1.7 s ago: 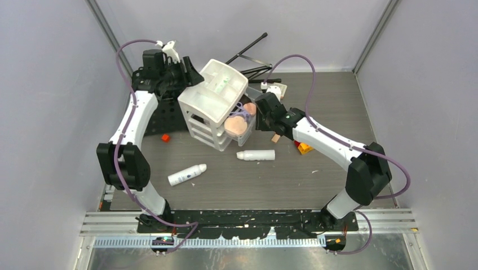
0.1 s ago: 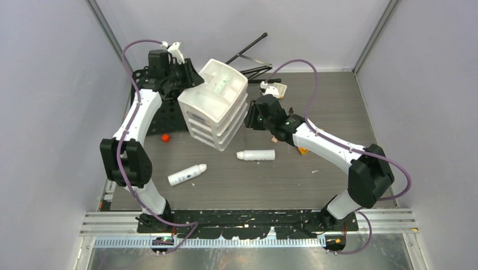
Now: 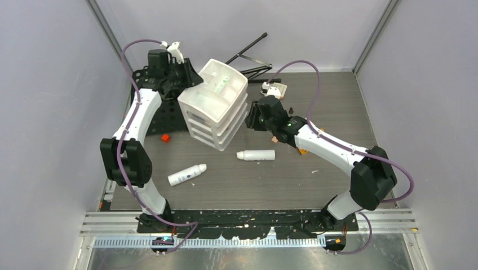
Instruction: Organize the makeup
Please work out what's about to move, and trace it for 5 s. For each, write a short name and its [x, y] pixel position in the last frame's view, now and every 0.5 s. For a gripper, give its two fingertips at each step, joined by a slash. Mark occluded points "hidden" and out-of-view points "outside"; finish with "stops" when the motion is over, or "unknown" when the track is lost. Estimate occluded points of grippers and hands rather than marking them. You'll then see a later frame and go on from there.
white plastic drawer organizer: [214, 104] [211, 104] [209, 103] [208, 103] [207, 103] stops
clear drawer with makeup sponges: [215, 105] [212, 104] [210, 104] [208, 103] [207, 103] [204, 100] stops
robot's left gripper: [199, 81]/[203, 80] [199, 79]/[201, 78] [190, 77]/[192, 76] [187, 76]/[189, 76] [186, 76]/[188, 75] [183, 77]/[185, 76] [176, 79]/[178, 78] [180, 78]/[182, 77] stops
robot's right gripper: [246, 121]/[254, 121] [250, 132]/[257, 133] [242, 126]/[250, 128] [235, 121]/[241, 124] [233, 120]/[238, 125] [232, 117]/[236, 122] [231, 115]/[233, 118] [231, 116]/[233, 119] [232, 116]/[233, 118] [240, 117]/[241, 119] [236, 113]/[238, 117]

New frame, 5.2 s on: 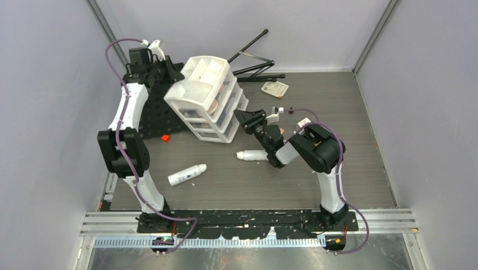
white plastic drawer organizer: [206, 99] [206, 99] [206, 99] [206, 99] [206, 99] [207, 99] [210, 100] [216, 101] [219, 101] [219, 105] [220, 105]
clear drawer with makeup sponges: [205, 98] [205, 98] [205, 98] [205, 98] [205, 98] [206, 98] [209, 99] [216, 100] [219, 101] stops
clear plastic drawer: [223, 117] [223, 117] [223, 117] [223, 117] [225, 117] [231, 117] [233, 118] [234, 120] [234, 121] stops
robot's left gripper: [183, 77]/[185, 77] [183, 77]/[185, 77] [183, 77]/[185, 76] [184, 76]/[186, 76] [184, 77]/[185, 76] [184, 77]/[185, 76] [190, 76]/[192, 75] [201, 77]/[203, 77] [205, 78]/[207, 78] stops
robot's right gripper: [234, 111]/[236, 115] [235, 109]/[237, 115] [235, 113]/[237, 118] [234, 114]/[235, 117] [237, 114]/[238, 118] [247, 115]/[249, 119] [257, 124]/[259, 128] [255, 116]/[260, 122] [254, 117]/[266, 125] [250, 118]/[262, 126] [250, 126]/[261, 133]

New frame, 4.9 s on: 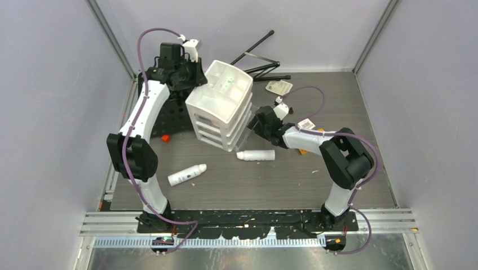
clear plastic drawer: [233, 124] [239, 127] [244, 129] [247, 131] stops
white bottle: [256, 155] [257, 160] [259, 167] [261, 176] [262, 181] stops
robot's left gripper: [206, 81]/[207, 81] [205, 81]/[206, 81] [205, 81]/[207, 82] [206, 81]/[207, 82] [200, 62]/[209, 63] [180, 89]/[190, 88] [172, 115]/[183, 112] [170, 122]/[182, 118] [174, 132]/[185, 127] [178, 133]/[192, 127] [177, 132]/[191, 126]
robot's right gripper: [250, 124]/[262, 131] [257, 129]/[269, 135] [270, 133]/[284, 140] [271, 126]/[286, 133] [277, 125]/[293, 132] [292, 126]/[312, 134] [291, 131]/[311, 138] [278, 138]/[298, 142] [262, 152]/[278, 147] [258, 174]/[267, 158] [261, 193]/[263, 172]

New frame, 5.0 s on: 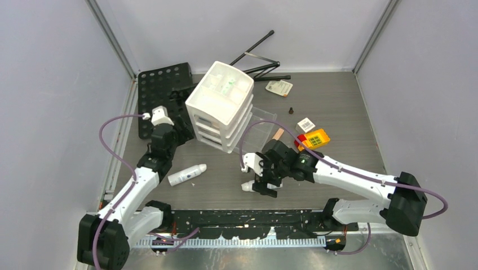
robot's left gripper: [176, 132]/[191, 126] [166, 137]/[180, 129] [164, 139]/[178, 131] [164, 140]/[177, 131] [166, 139]/[180, 131] stops
robot's right gripper: [261, 193]/[263, 172] [258, 193]/[257, 173] [248, 170]/[254, 150] [257, 139]/[274, 125] [284, 106]/[302, 110] [295, 97]/[304, 107] [290, 89]/[295, 98] [291, 95]/[295, 104] [287, 92]/[290, 101] [285, 90]/[288, 99] [284, 88]/[286, 97]

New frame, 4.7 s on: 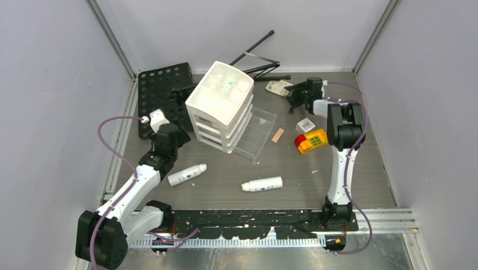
flat cream sachet: [279, 87] [279, 87] [279, 87] [290, 92] [300, 96] [295, 112] [276, 122] [262, 122] [254, 119] [251, 121] [252, 124]
robot's right gripper: [284, 89]/[286, 98] [284, 88]/[285, 96] [284, 93]/[284, 94] [289, 99]/[289, 99] [306, 98]/[306, 98] [307, 119]/[307, 119] [279, 129]/[279, 129] [268, 127]/[268, 127] [259, 120]/[259, 120] [254, 118]/[258, 123] [258, 116]/[267, 123]

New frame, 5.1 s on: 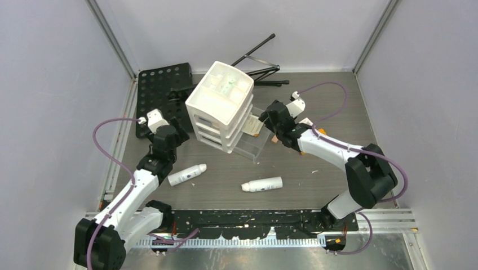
small white box: [305, 125] [305, 125] [305, 125] [305, 125] [304, 127] [305, 120] [273, 129] [252, 141] [250, 142] stops
robot's right gripper: [264, 114]/[274, 122] [301, 113]/[314, 125] [299, 117]/[313, 128] [301, 120]/[313, 129] [301, 123]/[312, 131] [304, 115]/[315, 123] [274, 115]/[284, 118] [248, 141]/[257, 135] [244, 141]/[252, 133] [245, 149]/[252, 139] [246, 150]/[252, 140]

